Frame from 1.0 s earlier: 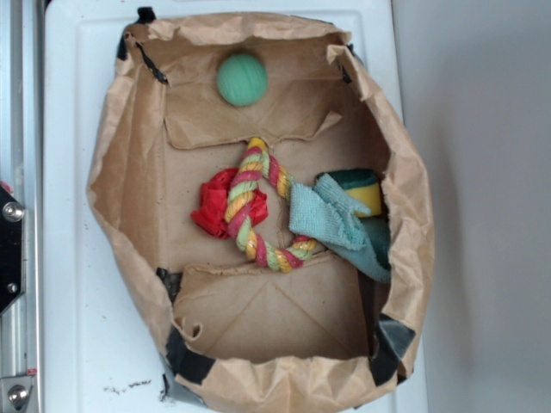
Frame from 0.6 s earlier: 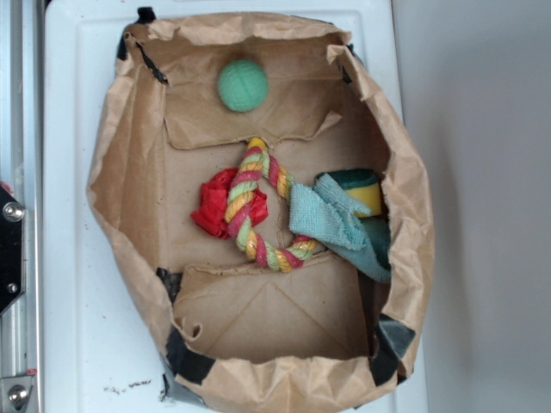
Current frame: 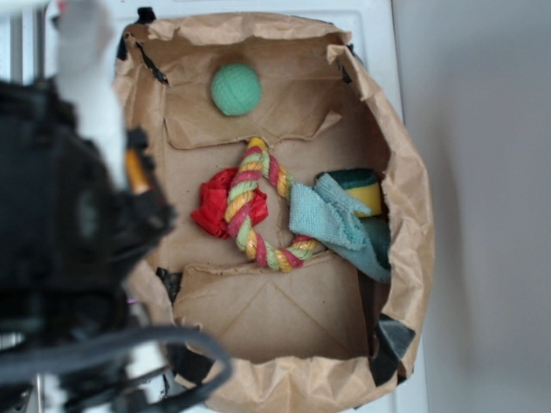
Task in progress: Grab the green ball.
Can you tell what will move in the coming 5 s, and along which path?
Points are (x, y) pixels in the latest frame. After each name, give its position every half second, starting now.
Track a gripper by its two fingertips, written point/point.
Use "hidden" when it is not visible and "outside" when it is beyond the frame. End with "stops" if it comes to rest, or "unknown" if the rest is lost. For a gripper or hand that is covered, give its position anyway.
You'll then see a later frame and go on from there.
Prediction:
robot's right gripper: (127, 184)/(171, 310) (222, 143)/(312, 203) (233, 131)/(324, 172) (233, 131)/(324, 172) (242, 136)/(335, 152) (240, 113)/(325, 114) (266, 74)/(349, 71) (253, 69)/(332, 72) (232, 56)/(311, 62) (228, 51)/(307, 55) (227, 51)/(305, 56)

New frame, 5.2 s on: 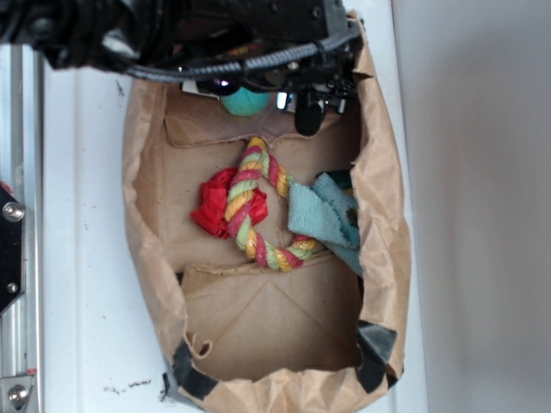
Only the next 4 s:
green ball: (244, 90) (244, 90) (240, 88) hidden hidden (224, 81) hidden hidden (198, 193)
robot's right gripper: (228, 51)/(306, 56) (225, 49)/(300, 52) (217, 43)/(289, 49) (216, 46)/(273, 52) (223, 49)/(266, 53) (220, 32)/(265, 41) (217, 83)/(260, 109) (251, 131)/(285, 172) (248, 160)/(272, 212)

